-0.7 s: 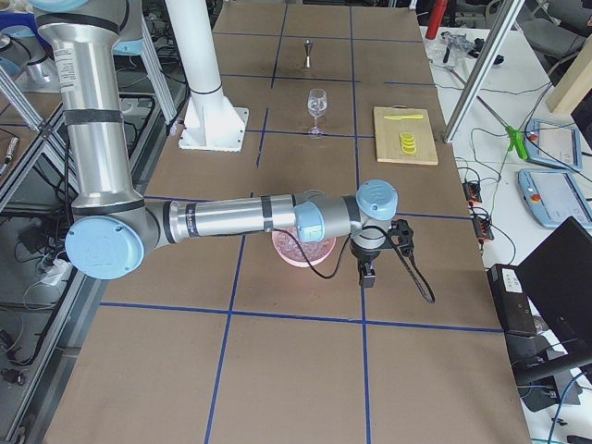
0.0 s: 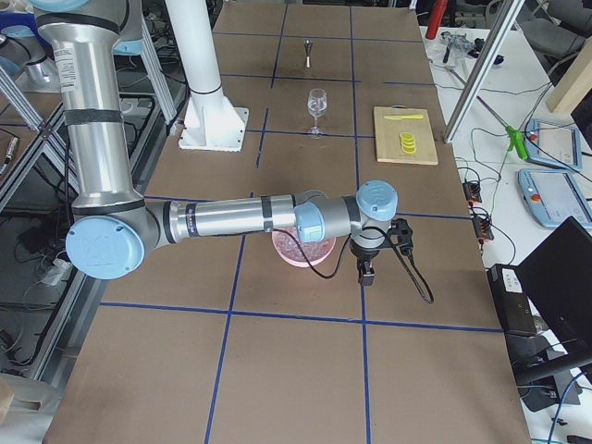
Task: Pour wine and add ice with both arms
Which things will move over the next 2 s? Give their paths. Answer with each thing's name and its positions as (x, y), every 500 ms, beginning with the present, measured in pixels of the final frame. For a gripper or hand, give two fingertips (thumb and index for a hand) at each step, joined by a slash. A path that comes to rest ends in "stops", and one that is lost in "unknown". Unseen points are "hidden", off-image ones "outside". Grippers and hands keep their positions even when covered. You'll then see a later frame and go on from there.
hand on the left: outside outside (27, 179)/(32, 182) (40, 167)/(45, 171) (63, 146)/(68, 151)
robot's right gripper: (356, 250)/(362, 280) (355, 250)/(361, 279) (354, 249)/(360, 278) (353, 246)/(356, 275) (355, 240)/(355, 269)

